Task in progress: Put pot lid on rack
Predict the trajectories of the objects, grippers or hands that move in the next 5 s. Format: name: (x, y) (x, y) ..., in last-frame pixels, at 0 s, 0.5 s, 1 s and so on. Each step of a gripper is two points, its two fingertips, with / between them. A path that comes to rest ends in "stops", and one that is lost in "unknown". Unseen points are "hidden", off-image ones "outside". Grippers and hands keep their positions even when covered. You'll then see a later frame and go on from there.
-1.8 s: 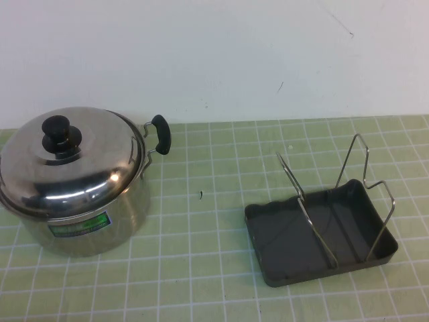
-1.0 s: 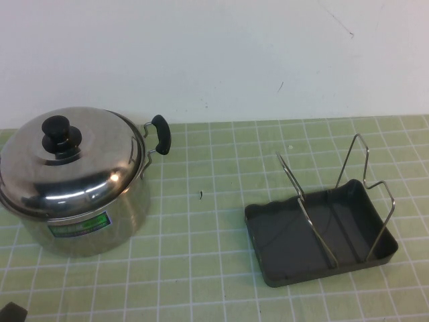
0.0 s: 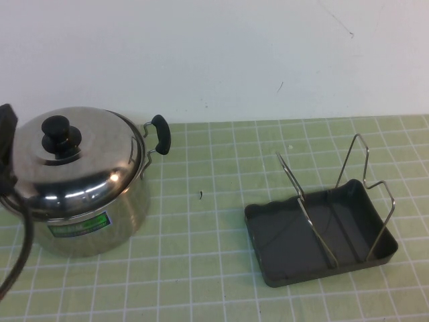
steel pot lid with black knob: (70, 162) (66, 140) (62, 117) (78, 113) (173, 187) (263, 222) (295, 213) (284, 197) (293, 201) (324, 200) (375, 134)
dark tray rack with wire supports: (322, 225) (322, 225) (322, 225) (322, 225) (322, 225) (322, 225) (322, 225) (322, 225) (322, 225) (329, 225) (366, 225)
robot's left gripper: outside/(8, 99) (38, 106)/(82, 107) (61, 111)/(83, 111) (26, 11)/(48, 11) (172, 142)/(184, 170) (255, 116)/(268, 127) (293, 152)/(308, 164) (242, 108)/(256, 111) (277, 131)/(292, 138) (295, 142)/(311, 155) (250, 119)/(276, 133)
robot's right gripper: outside outside outside outside outside outside (396, 225)/(396, 230) (406, 198)/(404, 199) (371, 189)/(375, 198) (363, 172)/(367, 178) (387, 105)/(388, 104)

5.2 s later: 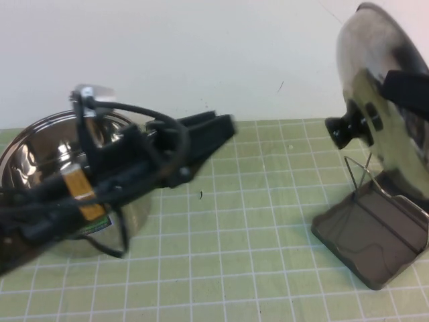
steel pot lid with black knob: (395, 107) (390, 142) (380, 130) (376, 121) (374, 116) (373, 123) (374, 110) (377, 78) (372, 91) (364, 117) (356, 142)
dark tray rack with wire supports: (381, 225) (381, 224) (370, 217) (348, 222) (343, 224) (343, 224) (341, 221) (338, 216) stops
robot's left gripper: (214, 121)/(223, 124) (191, 214)/(192, 214) (191, 216)/(192, 216) (191, 219)/(191, 219) (191, 223)/(191, 223) (191, 223)/(191, 223) (191, 223)/(191, 223) (191, 227)/(191, 227) (191, 228)/(191, 229) stops
robot's right gripper: (397, 77)/(399, 77) (368, 134)/(369, 133) (353, 122)/(355, 121) (368, 93)/(369, 93) (372, 78)/(372, 79) (369, 95)/(369, 95) (358, 108)/(358, 108) (382, 34)/(382, 34) (370, 65)/(370, 66) (338, 101)/(338, 101) (344, 94)/(349, 100)

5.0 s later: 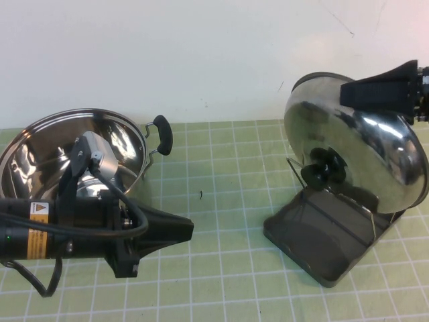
steel pot lid with black knob: (356, 142) (357, 150) (359, 157) (360, 164) stops
robot's left gripper: (190, 231)/(190, 231) (186, 225)/(186, 225) (27, 138)/(27, 138) outside (5, 299)/(5, 299) (5, 299)/(5, 299) (5, 299)/(5, 299) (5, 299)/(5, 299) (5, 299)/(5, 299) (5, 299)/(5, 299) outside
robot's right gripper: (344, 94)/(349, 100) (409, 61)/(416, 60) outside outside outside outside outside outside outside stops

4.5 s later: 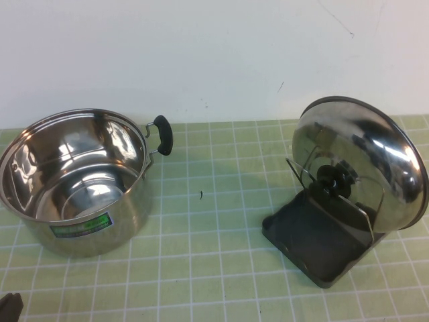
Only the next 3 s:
robot's left gripper: (5, 299)/(5, 299) outside outside outside outside outside outside

